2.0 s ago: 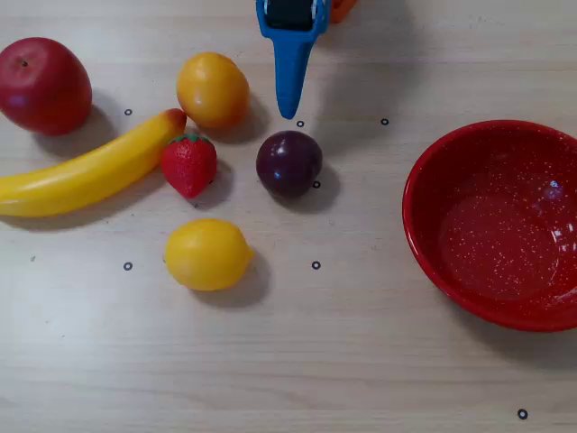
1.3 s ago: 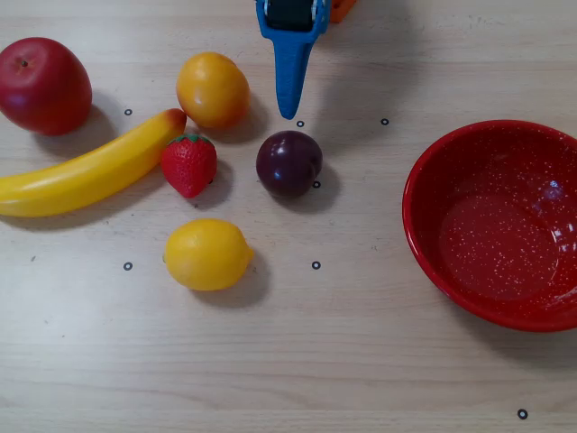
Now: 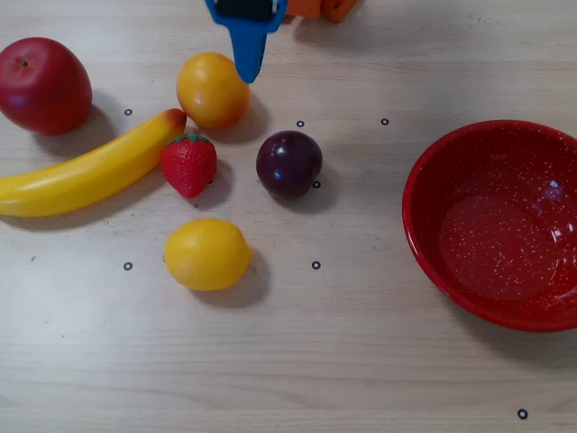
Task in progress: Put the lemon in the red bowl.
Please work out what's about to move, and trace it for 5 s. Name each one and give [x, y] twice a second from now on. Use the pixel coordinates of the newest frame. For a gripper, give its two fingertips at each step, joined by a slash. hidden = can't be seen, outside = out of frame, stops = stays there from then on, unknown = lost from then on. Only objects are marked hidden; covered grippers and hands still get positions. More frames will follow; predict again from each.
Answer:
blue robot gripper: [248, 82]/[253, 77] [221, 129]/[225, 123] [177, 226]/[197, 166] [162, 294]/[192, 189] [162, 325]/[195, 205] [204, 345]/[221, 216] [204, 343]/[221, 213] [196, 345]/[215, 215] [180, 348]/[205, 219] [183, 349]/[207, 220] [187, 345]/[207, 220]

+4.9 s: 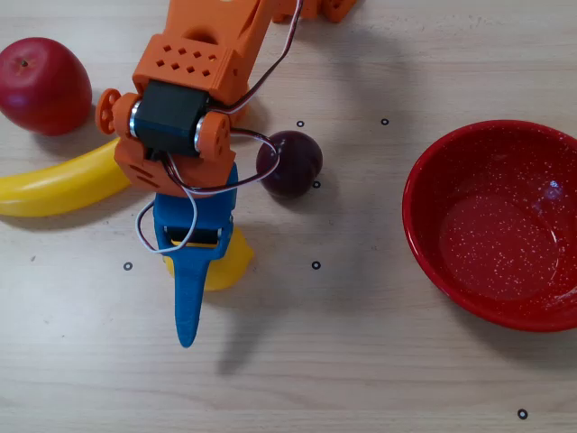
yellow lemon: [207, 254] [208, 254] [209, 250] [210, 247] [225, 213] [265, 143] [441, 83] [523, 123] [534, 180] [524, 245] [506, 234]
blue robot gripper: [186, 346]/[207, 220] [192, 333]/[207, 220] [198, 312]/[207, 219] [200, 303]/[207, 216] [214, 267]/[221, 185] [256, 202]/[260, 122] [466, 140]/[416, 79] [553, 158]/[483, 128] [575, 209]/[493, 177] [548, 209]/[486, 191] [439, 164]/[432, 160]

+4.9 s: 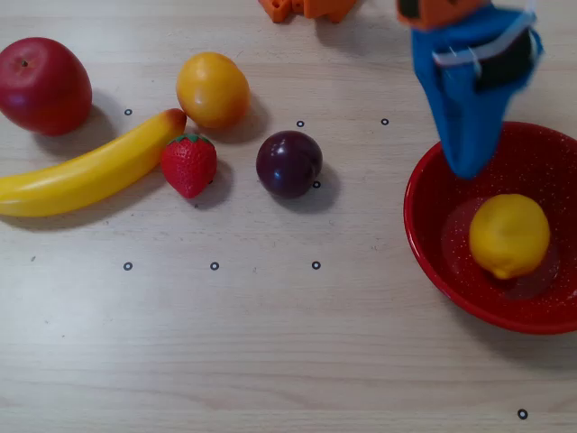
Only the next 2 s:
yellow lemon: [509, 235] [498, 229] [493, 230] [490, 246] [481, 261]
blue robot gripper: [468, 177]/[460, 172] [357, 130]/[356, 126] [289, 114]/[290, 108] [293, 128]/[294, 122] [306, 123]/[306, 117]

